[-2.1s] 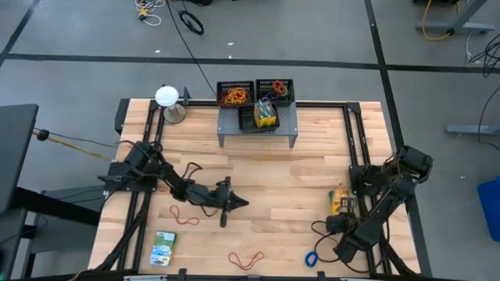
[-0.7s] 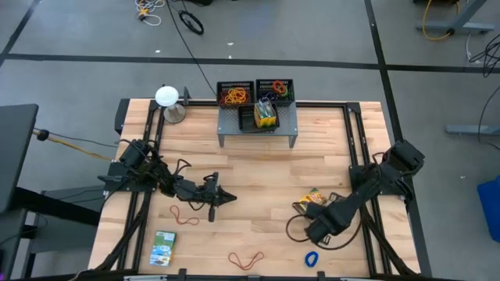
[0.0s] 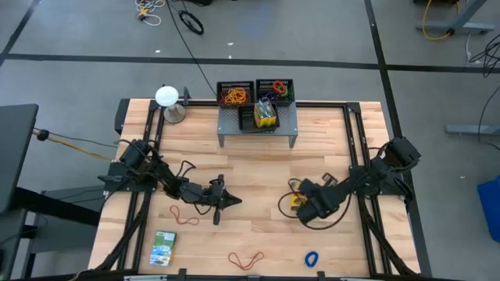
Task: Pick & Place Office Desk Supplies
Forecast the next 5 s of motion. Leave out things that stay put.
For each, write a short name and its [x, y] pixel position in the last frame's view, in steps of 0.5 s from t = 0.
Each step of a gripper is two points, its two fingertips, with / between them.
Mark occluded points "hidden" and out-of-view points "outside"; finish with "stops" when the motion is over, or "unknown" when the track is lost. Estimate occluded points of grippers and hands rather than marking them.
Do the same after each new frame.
yellow crayon box: [301, 200] [274, 204] [260, 210] [259, 213] [258, 213] [258, 212] [257, 209] [257, 205] [256, 200] [254, 202] [252, 204]
robot's left gripper: [242, 201]/[242, 201] [242, 201]/[242, 201] [243, 193]/[243, 193] [243, 196]/[243, 196] [246, 199]/[246, 199] [247, 198]/[247, 202] [247, 200]/[247, 204] [241, 199]/[240, 211] [245, 196]/[247, 212] stops
robot's right gripper: [313, 190]/[313, 190] [274, 189]/[274, 188] [266, 200]/[267, 199] [276, 222]/[275, 216] [272, 225]/[270, 219] [272, 221]/[271, 218] [271, 213]/[271, 213] [263, 205]/[263, 205] [260, 200]/[260, 200] [257, 200]/[257, 198] [259, 203]/[259, 193]

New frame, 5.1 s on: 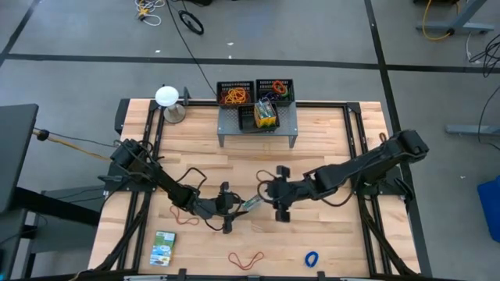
robot's left gripper: [247, 203]/[248, 212] [248, 205]/[248, 214] [247, 207]/[247, 220] [246, 213]/[245, 226] [247, 214]/[246, 225] [241, 208]/[241, 211] [226, 202]/[226, 203] [225, 202]/[225, 202] [227, 208]/[227, 209] [230, 203]/[230, 204] [225, 197]/[225, 198]
robot's right gripper: [263, 201]/[263, 191] [265, 216]/[265, 215] [259, 206]/[260, 206] [257, 199]/[257, 199] [253, 196]/[253, 196] [255, 196]/[255, 195] [265, 190]/[267, 189] [250, 198]/[263, 191] [244, 207]/[257, 200] [247, 207]/[256, 201] [252, 205]/[257, 202]

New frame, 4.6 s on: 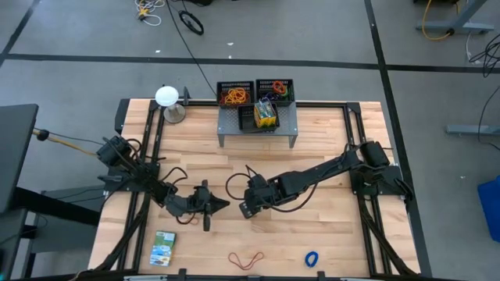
robot's left gripper: [230, 203]/[230, 204] [223, 197]/[224, 198] [223, 197]/[223, 198] [223, 197]/[223, 198] [223, 198]/[223, 199] [223, 198]/[224, 199] [224, 203]/[224, 204] [226, 191]/[226, 191] [228, 145]/[228, 145] [239, 117]/[239, 117] [247, 114]/[247, 114]
robot's right gripper: [248, 206]/[257, 201] [252, 202]/[256, 199] [249, 146]/[253, 144] [255, 106]/[259, 104] [256, 108]/[260, 106] [253, 110]/[257, 108] [251, 110]/[257, 107] [260, 103]/[264, 99] [289, 108]/[290, 107] [284, 108]/[284, 108] [277, 109]/[277, 109]

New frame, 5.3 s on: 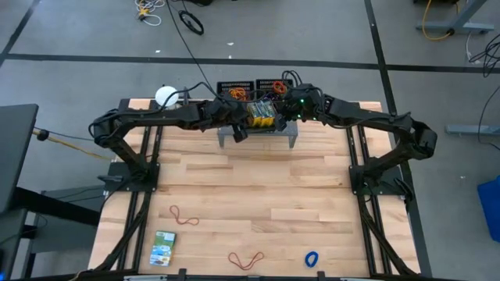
red rubber band: [245, 261] [245, 261] [245, 261] [245, 261] [245, 261] [245, 261] [245, 261] [245, 261] [242, 257] [231, 233] [231, 209]
robot's left gripper: [248, 116]/[248, 116] [251, 117]/[251, 117] [250, 116]/[250, 116] [244, 115]/[244, 115] [243, 160]/[243, 161] [244, 183]/[244, 184] [228, 234]/[226, 238] [241, 255]/[236, 268] [239, 254]/[238, 258] [233, 213]/[233, 213] [226, 200]/[226, 202]
robot's right gripper: [274, 110]/[274, 110] [273, 111]/[273, 111] [273, 110]/[274, 109] [280, 104]/[280, 104] [286, 143]/[286, 143] [286, 174]/[286, 174] [284, 185]/[284, 185] [285, 188]/[285, 187] stops

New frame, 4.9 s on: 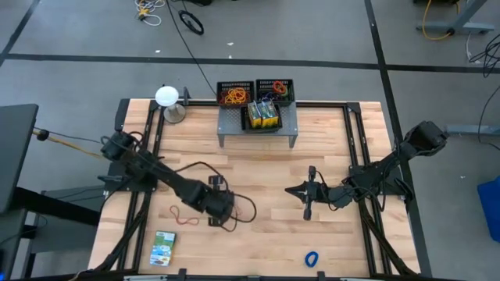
red rubber band: [231, 209] [230, 209] [230, 208] hidden hidden [236, 93] stops
robot's left gripper: [226, 199]/[226, 200] [226, 196]/[226, 204] [225, 201]/[225, 201] [226, 134]/[226, 134] [231, 85]/[231, 85] [232, 85]/[234, 88] [228, 81]/[232, 87] [224, 77]/[229, 88] [227, 69]/[230, 83] [226, 85]/[230, 95] [223, 127]/[223, 127]

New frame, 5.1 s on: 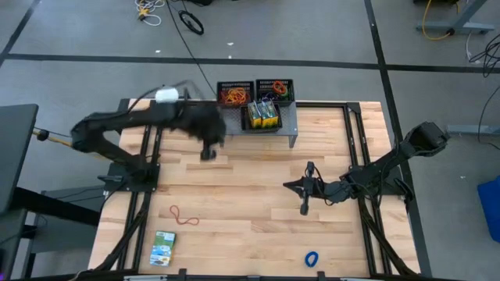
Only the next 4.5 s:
robot's left gripper: [223, 140]/[223, 140] [206, 198]/[206, 198] [190, 216]/[191, 222] [183, 219]/[185, 226] [186, 223]/[186, 225] [193, 206]/[193, 206] [188, 215]/[190, 223] [182, 218]/[184, 226] [183, 223]/[183, 223] [203, 191]/[203, 191]

